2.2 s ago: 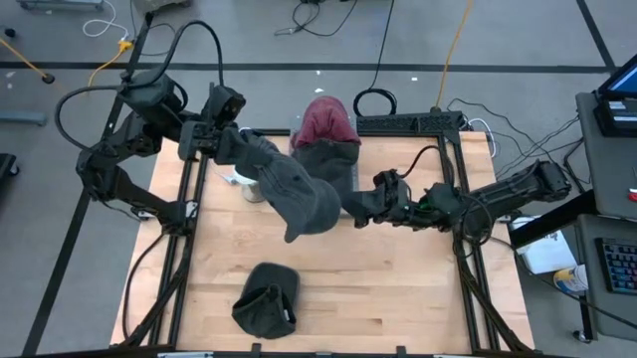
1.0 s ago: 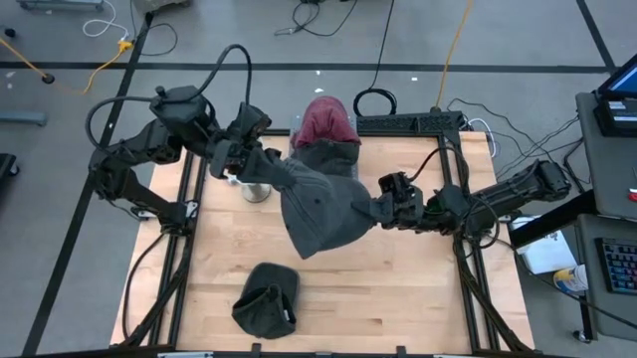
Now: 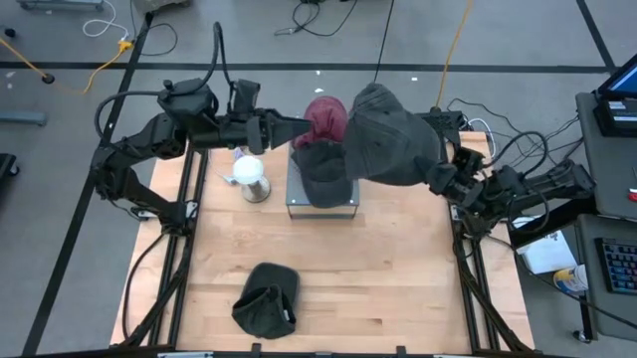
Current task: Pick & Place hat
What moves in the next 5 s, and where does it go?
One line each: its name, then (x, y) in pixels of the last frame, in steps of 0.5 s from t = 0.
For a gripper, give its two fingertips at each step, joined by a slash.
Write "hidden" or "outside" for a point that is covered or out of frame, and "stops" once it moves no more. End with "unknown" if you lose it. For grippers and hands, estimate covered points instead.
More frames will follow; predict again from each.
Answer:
dark gray baseball cap: (390, 138) (381, 146) (362, 155) (326, 167) (295, 177) (286, 177) (288, 187) (303, 204) (317, 202) (326, 188) (326, 171)
robot's left gripper: (311, 122)/(310, 124) (347, 138)/(346, 143) (345, 141)/(343, 144) (333, 145)/(332, 145) (295, 160)/(295, 160) (287, 162)/(287, 162) (292, 177)/(292, 177) (311, 202)/(311, 203) (318, 200)/(318, 201) (317, 176)/(317, 177) (320, 158)/(320, 159)
robot's right gripper: (417, 158)/(417, 157) (403, 168)/(402, 168) (404, 167)/(403, 167) (402, 178)/(398, 175) (393, 207)/(389, 197) (401, 178)/(401, 166) (408, 173)/(410, 160) (404, 186)/(407, 171) stops

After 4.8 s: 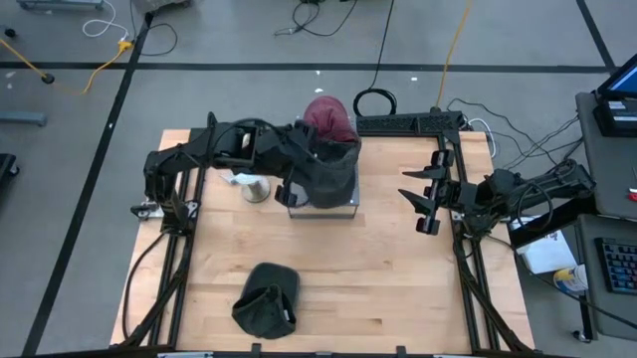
robot's left gripper: (321, 166)/(321, 167) (318, 149)/(318, 150) (327, 155)/(327, 156) (324, 152)/(324, 153) (327, 147)/(327, 148) (326, 142)/(326, 143) (326, 146)/(326, 147) (324, 143)/(325, 152) (323, 133)/(325, 150) (309, 139)/(318, 156) (284, 197)/(297, 207)
robot's right gripper: (400, 188)/(404, 173) (399, 182)/(403, 168) (390, 182)/(395, 168) (390, 181)/(396, 167) (391, 181)/(396, 167) (391, 182)/(395, 168) (388, 188)/(392, 174) (387, 189)/(391, 175) (386, 190)/(390, 175) stops

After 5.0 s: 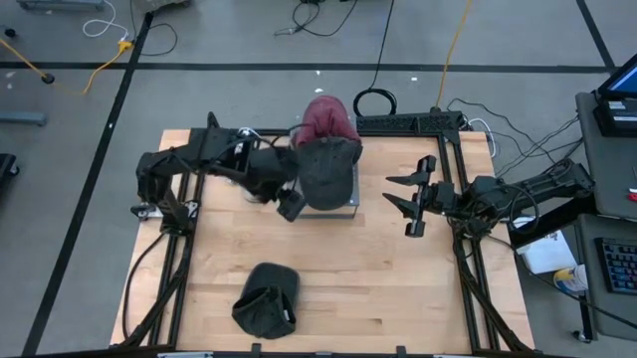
dark gray baseball cap: (267, 300) (267, 300) (267, 300) (267, 300) (267, 300) (268, 297) (272, 281) (277, 265) (275, 243) (266, 223) (265, 201)
robot's left gripper: (284, 197)/(297, 207) (268, 247)/(284, 254) (245, 277)/(263, 283) (232, 280)/(250, 285) (231, 281)/(247, 286) (241, 282)/(254, 287) (251, 283)/(251, 283) (256, 258)/(256, 258) (252, 236)/(252, 236) (243, 216)/(243, 216) (238, 190)/(238, 190)
robot's right gripper: (384, 193)/(386, 179) (384, 199)/(386, 184) (384, 199)/(385, 185) (383, 200)/(385, 185) (381, 203)/(382, 188) (381, 203)/(382, 189) (381, 203)/(382, 189) (382, 211)/(380, 198) (379, 200)/(379, 190) (372, 193)/(374, 174) (354, 169)/(365, 147)

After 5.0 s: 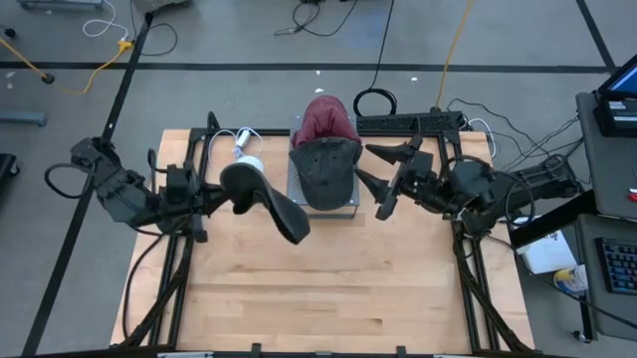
dark gray baseball cap: (265, 201) (278, 187) (292, 184) (300, 186) (297, 164) (300, 156) (305, 158) (325, 179) (356, 213) (388, 246) (392, 258)
robot's left gripper: (238, 190)/(238, 190) (248, 177)/(248, 177) (262, 174)/(262, 174) (268, 174)/(268, 174) (268, 157)/(268, 157) (280, 156)/(280, 156) (281, 156)/(281, 157) (283, 163)/(284, 164) (279, 156)/(282, 165) (295, 182)/(291, 187) (318, 200)/(309, 202)
robot's right gripper: (354, 169)/(365, 147) (353, 167)/(364, 145) (341, 170)/(353, 147) (332, 174)/(343, 150) (332, 178)/(342, 154) (320, 182)/(330, 159) (326, 167)/(328, 162) (337, 159)/(337, 159) (363, 166)/(363, 165) (400, 232)/(400, 232) (385, 229)/(385, 229)

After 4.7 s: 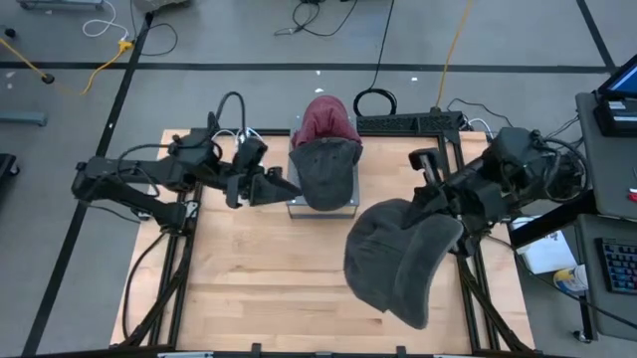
dark gray baseball cap: (400, 260) (387, 257) (376, 256) (358, 254) (348, 251) (349, 246) (350, 242) (345, 235) (320, 215) (296, 196) (293, 193)
robot's left gripper: (301, 192)/(294, 195) (329, 211)/(321, 211) (337, 225)/(327, 223) (334, 235)/(324, 232) (312, 238)/(294, 234) (311, 243)/(298, 240) (313, 227)/(312, 227) (315, 208)/(314, 208) (290, 192)/(289, 193) (277, 183)/(276, 183) (272, 185)/(271, 186)
robot's right gripper: (404, 231)/(404, 230) (382, 228)/(382, 228) (381, 228)/(381, 228) (366, 230)/(366, 230) (364, 231)/(364, 231) (369, 229)/(369, 229) (373, 216)/(370, 210) (428, 242)/(412, 226) (417, 212)/(409, 206) (356, 200)/(359, 196) (331, 205)/(329, 205)

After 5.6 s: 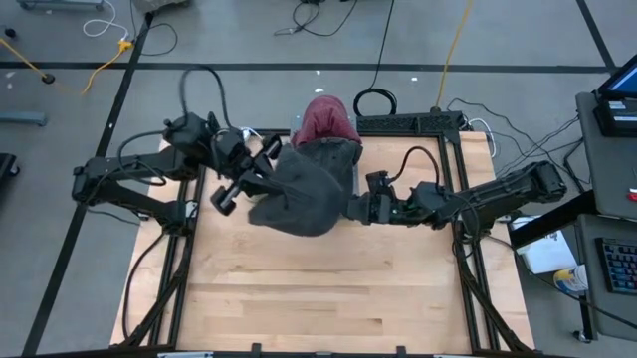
dark gray baseball cap: (298, 194) (320, 204) (335, 214) (366, 216) (355, 211) (347, 209) (344, 211) (342, 210) (339, 210) (325, 203) (276, 174)
robot's left gripper: (283, 188)/(282, 189) (292, 191)/(291, 192) (289, 186)/(274, 196) (303, 183)/(286, 188) (316, 191)/(299, 197) (305, 217)/(279, 224) (310, 227)/(288, 233) (309, 223)/(298, 226) (299, 225)/(295, 226) (300, 206)/(298, 208) (300, 167)/(299, 169)
robot's right gripper: (330, 205)/(326, 205) (336, 212)/(332, 212) (354, 224)/(353, 224) (387, 229)/(386, 228) (374, 226)/(373, 225) (365, 221)/(365, 221) (364, 218)/(364, 218) (363, 220)/(363, 220) (364, 220)/(363, 219) (390, 219)/(384, 213) (431, 203)/(423, 193)

